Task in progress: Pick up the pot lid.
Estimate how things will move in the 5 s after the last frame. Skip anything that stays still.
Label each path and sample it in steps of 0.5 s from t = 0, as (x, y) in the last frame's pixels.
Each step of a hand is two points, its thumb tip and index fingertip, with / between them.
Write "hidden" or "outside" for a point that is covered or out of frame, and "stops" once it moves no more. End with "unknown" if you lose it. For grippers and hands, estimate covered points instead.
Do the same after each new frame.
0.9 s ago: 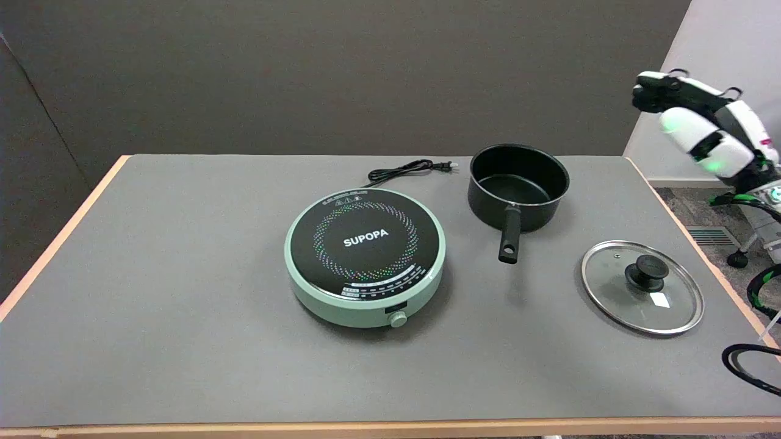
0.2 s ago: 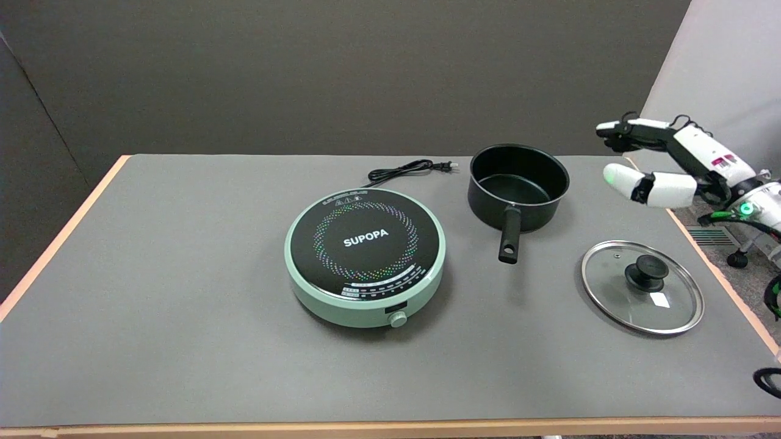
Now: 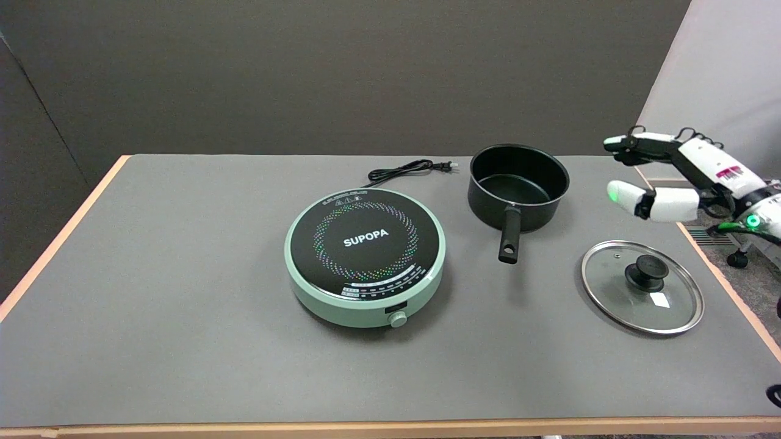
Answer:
white five-fingered robot hand: (609, 188)/(605, 144) (635, 229)/(632, 182) (649, 256)/(647, 206) (648, 271)/(647, 222) (645, 284)/(644, 235) (642, 287)/(641, 239) (644, 287)/(641, 241) (643, 289)/(640, 244) (642, 288)/(638, 257) (641, 286)/(636, 262) (637, 284)/(638, 264)

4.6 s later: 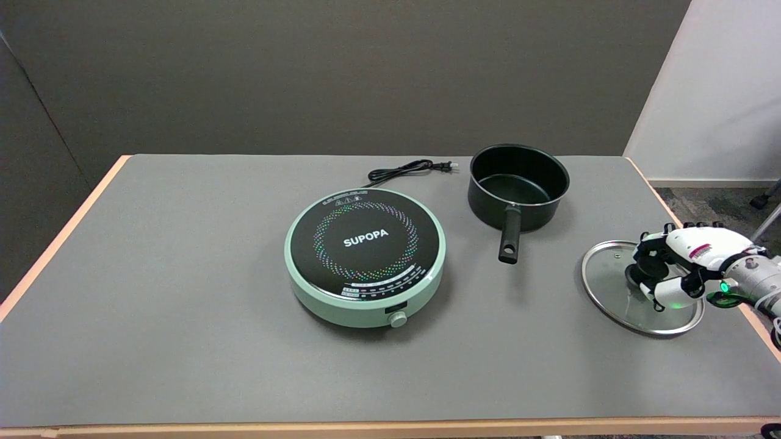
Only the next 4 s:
glass pot lid with black knob: (643, 287) (644, 287) (645, 288) (640, 277) (633, 259) (639, 231) (645, 206) (627, 186) (610, 167)
white five-fingered robot hand: (641, 285)/(636, 262) (636, 284)/(638, 265) (632, 283)/(640, 268) (627, 274)/(637, 260) (621, 256)/(631, 244) (628, 232)/(634, 216) (635, 209)/(633, 191) (621, 189)/(618, 171) (607, 170)/(603, 150)

